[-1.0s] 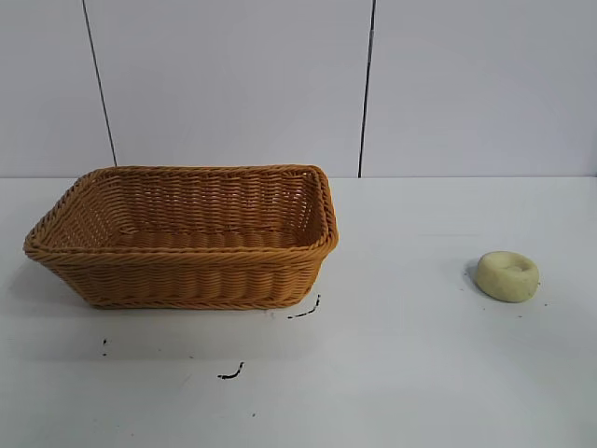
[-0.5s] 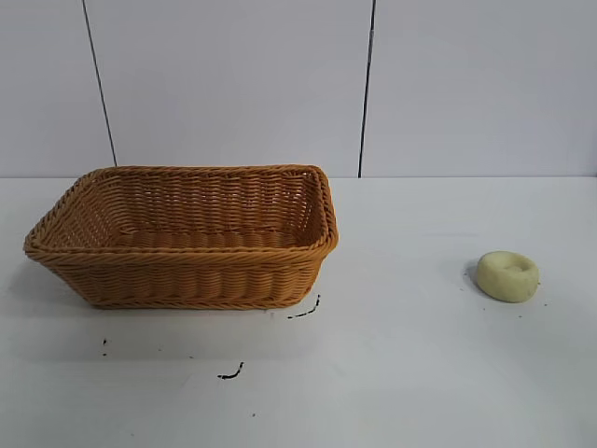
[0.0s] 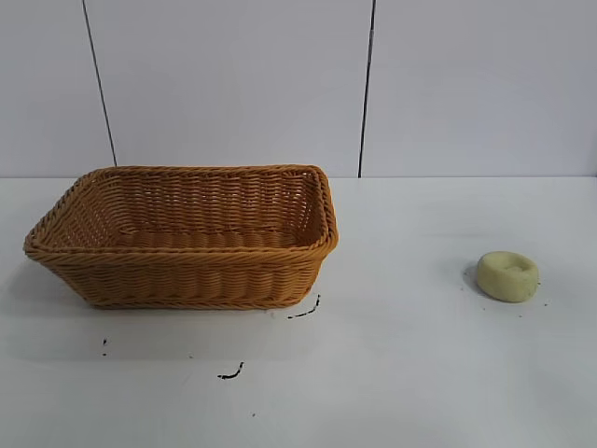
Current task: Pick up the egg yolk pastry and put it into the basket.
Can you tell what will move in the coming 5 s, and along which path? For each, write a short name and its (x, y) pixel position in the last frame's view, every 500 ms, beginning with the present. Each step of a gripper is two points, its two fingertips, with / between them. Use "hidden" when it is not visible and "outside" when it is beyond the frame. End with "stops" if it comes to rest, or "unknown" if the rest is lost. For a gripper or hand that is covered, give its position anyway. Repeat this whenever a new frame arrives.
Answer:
pale yellow egg yolk pastry: (507, 276) (507, 276) (507, 276) (507, 276) (507, 276) (509, 273) (521, 239) (491, 120) (350, 105) (228, 186) (219, 233)
robot's right gripper: outside outside (569, 124)/outside (495, 202)/(551, 204) (476, 242)/(527, 244) (476, 268)/(515, 270) (503, 238)/(506, 238) (473, 108)/(476, 108) (320, 98)/(323, 98) (202, 191)/(205, 190) (186, 229)/(223, 218)

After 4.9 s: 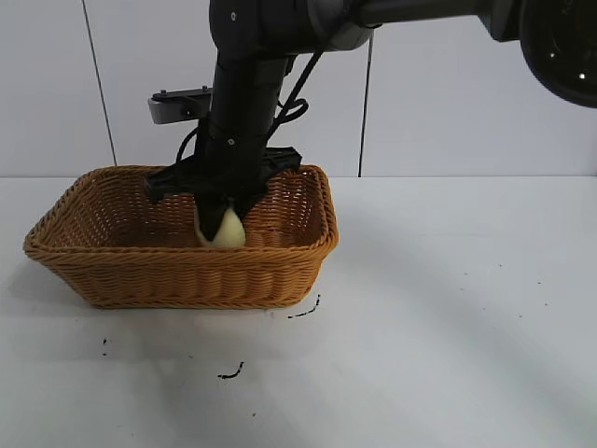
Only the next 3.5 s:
pale yellow egg yolk pastry: (220, 231) (217, 238) (214, 244) stops
robot's right gripper: (197, 225)/(212, 221) (199, 168)/(249, 159) (347, 108)/(392, 107) (437, 102)/(483, 105) (518, 112)/(579, 116) outside outside outside

